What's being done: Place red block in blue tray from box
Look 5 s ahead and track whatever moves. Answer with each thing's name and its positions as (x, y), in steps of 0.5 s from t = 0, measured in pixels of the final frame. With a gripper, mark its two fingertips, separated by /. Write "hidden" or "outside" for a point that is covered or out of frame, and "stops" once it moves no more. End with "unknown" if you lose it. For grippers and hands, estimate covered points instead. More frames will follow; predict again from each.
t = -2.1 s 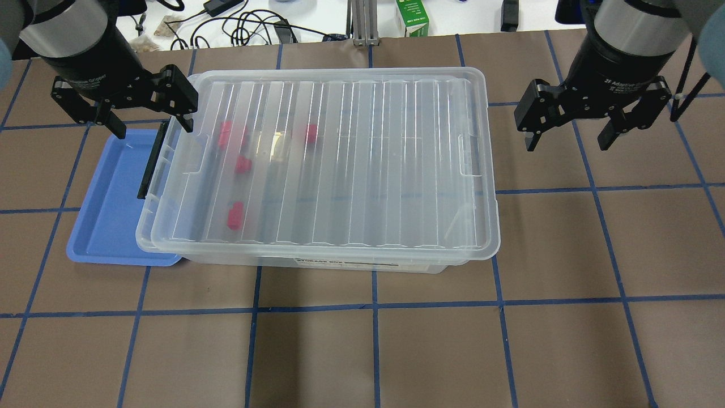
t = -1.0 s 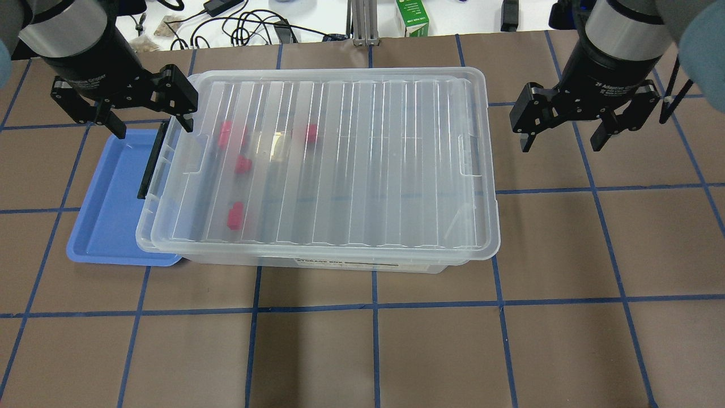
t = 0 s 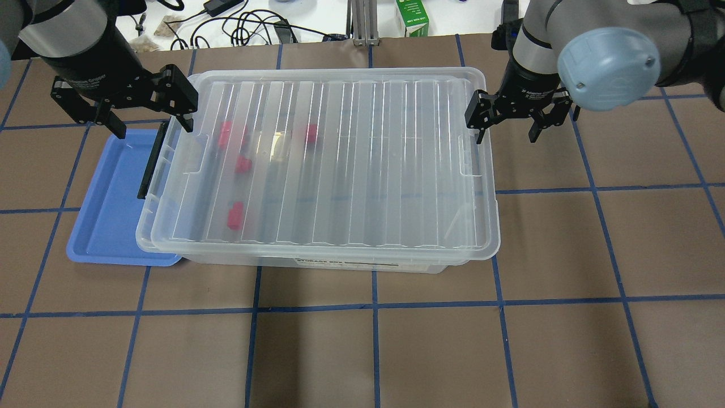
clear plastic box lid: (333, 158) (333, 158) (334, 157) (345, 156) (363, 156) (382, 156) (403, 156) (420, 156) (435, 156) (438, 156) (442, 156)
robot's right gripper: (480, 139)/(530, 139) (477, 141)/(525, 140) (481, 142)/(528, 141) (493, 141)/(541, 139) (508, 136)/(556, 133) (525, 133)/(573, 130) (548, 133)/(596, 128) (564, 133)/(612, 127) (579, 133)/(626, 126) (585, 134)/(633, 126) (587, 124)/(637, 117)

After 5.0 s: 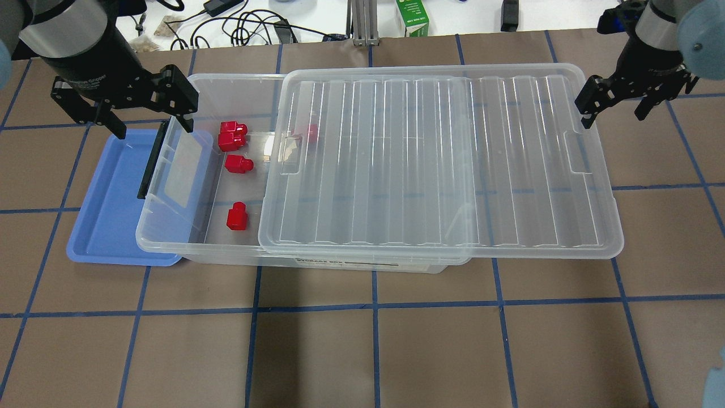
robot's left gripper: (128, 134)/(189, 128) (136, 144)/(196, 138) (169, 169)/(223, 163) (192, 178)/(239, 174) (207, 192)/(250, 188) (213, 197)/(256, 193) (214, 204)/(256, 199) (214, 208)/(255, 203) (213, 213)/(254, 207) (215, 218)/(255, 213) (218, 221)/(257, 216)
robot's right gripper: (586, 125)/(636, 118) (601, 111)/(661, 110) (596, 110)/(661, 111) (592, 119)/(656, 120) (590, 126)/(653, 128) stops

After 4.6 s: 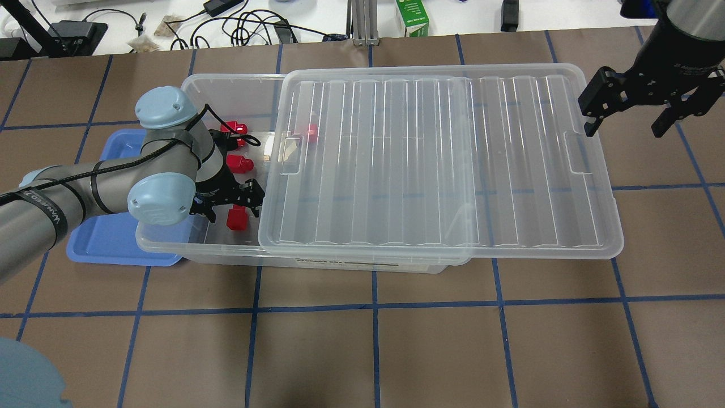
clear plastic box lid: (442, 156) (442, 156) (442, 156) (442, 156) (442, 156) (442, 156) (442, 156) (442, 156) (442, 156) (437, 156) (413, 156)
red block: (237, 216) (237, 217) (236, 217) (226, 202) (196, 177) (138, 140) (91, 161) (104, 180) (119, 195) (128, 201) (129, 202)
robot's left gripper: (215, 218)/(255, 213) (219, 221)/(257, 216) (231, 221)/(248, 219) (227, 209)/(242, 207) (204, 181)/(221, 179) (136, 144)/(155, 142) (81, 162)/(98, 162) (101, 182)/(115, 182) (115, 198)/(128, 198) (104, 196)/(129, 196) (75, 171)/(112, 171)
robot's right gripper: (589, 132)/(652, 132) (590, 131)/(652, 132) (590, 130)/(653, 130) (590, 130)/(653, 130) (591, 130)/(654, 131) (598, 132)/(660, 133) (629, 128)/(688, 132) (622, 134)/(675, 135) (613, 140)/(664, 141) (600, 148)/(650, 149) (576, 147)/(625, 145)

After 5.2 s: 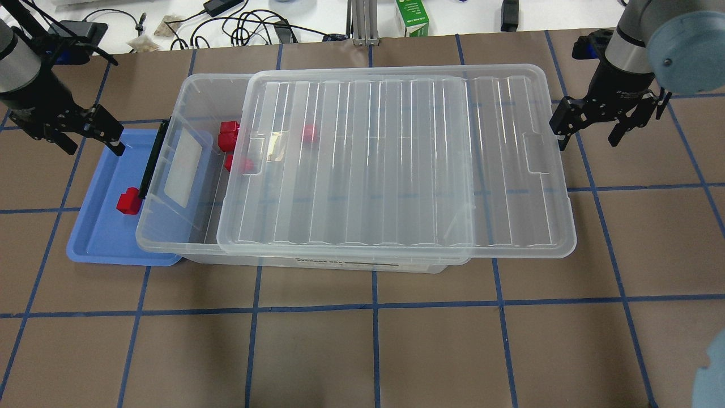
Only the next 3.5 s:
clear plastic box lid: (400, 156) (370, 156) (353, 156) (337, 156) stops
robot's left gripper: (76, 154)/(119, 154) (111, 138)/(167, 142) (140, 141)/(200, 145) (124, 133)/(184, 128) (120, 134)/(180, 127) (130, 131)/(190, 126) stops
robot's right gripper: (564, 147)/(612, 143) (534, 147)/(581, 144) (512, 148)/(560, 146) (498, 147)/(546, 146) (496, 147)/(543, 146) (502, 127)/(552, 126) (527, 124)/(588, 122) (524, 134)/(588, 133)

